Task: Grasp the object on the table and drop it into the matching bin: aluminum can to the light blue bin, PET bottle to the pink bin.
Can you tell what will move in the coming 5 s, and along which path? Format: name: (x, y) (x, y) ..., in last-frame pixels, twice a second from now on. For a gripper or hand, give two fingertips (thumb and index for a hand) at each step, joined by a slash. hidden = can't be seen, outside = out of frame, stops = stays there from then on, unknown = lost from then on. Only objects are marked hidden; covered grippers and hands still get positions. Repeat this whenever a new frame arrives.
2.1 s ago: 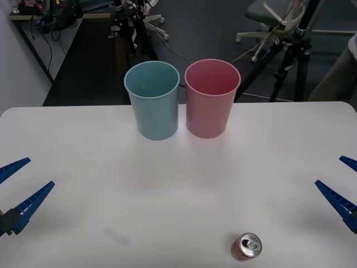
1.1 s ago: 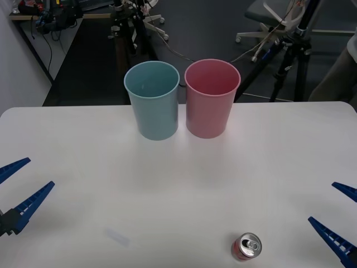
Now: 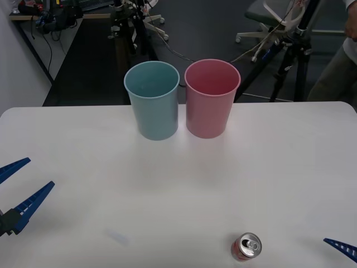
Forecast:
red aluminum can: (247, 247) (247, 247) (247, 247) (247, 247) (247, 247) (247, 247) (246, 245) (246, 239) (244, 227) (233, 200) (215, 164)
hand on the left: (356, 32)/(354, 41) (355, 35)/(350, 45) (351, 34)/(344, 47) (347, 31)/(338, 45) (344, 26)/(335, 40) (342, 25)/(333, 39) (341, 25)/(332, 39) (342, 24)/(333, 38) (345, 14)/(336, 27) (343, 2)/(335, 15) outside
hand on the right: outside outside outside (355, 46)/(351, 50) (353, 42)/(349, 46) (352, 40)/(347, 44) (351, 40)/(346, 44) (352, 39)/(347, 43) (354, 31)/(351, 36) (355, 20)/(351, 25) outside
robot's right gripper: outside/(327, 243) outside/(302, 253) outside/(282, 246) outside/(264, 235) (232, 260)/(252, 224) (226, 253)/(246, 219) (230, 243)/(239, 227) (234, 237)/(236, 234) (234, 225)/(236, 222) (222, 193)/(224, 190) (200, 155)/(202, 153)

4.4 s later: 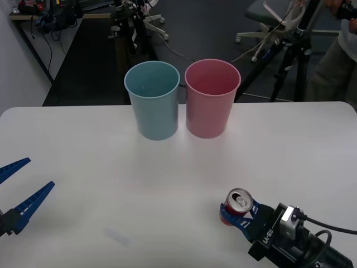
red aluminum can: (237, 207) (219, 171) (201, 135) (184, 100) (175, 80) (165, 60) (157, 44) (154, 38) (154, 38) hidden hidden
robot's right gripper: (225, 200)/(227, 198) (205, 162)/(207, 160) (185, 125)/(188, 123) (174, 88)/(177, 87) (164, 59)/(167, 58) (152, 43)/(155, 42) (149, 37)/(152, 36) (148, 33)/(150, 32) (147, 33)/(151, 32) (132, 38)/(164, 27) (131, 39)/(165, 27)

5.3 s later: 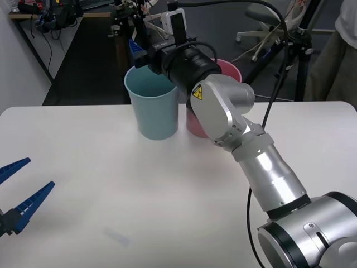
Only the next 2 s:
robot's right gripper: (132, 41)/(166, 30) (144, 60)/(177, 45) (194, 93)/(220, 70) (254, 128)/(275, 101) (300, 152)/(322, 128)

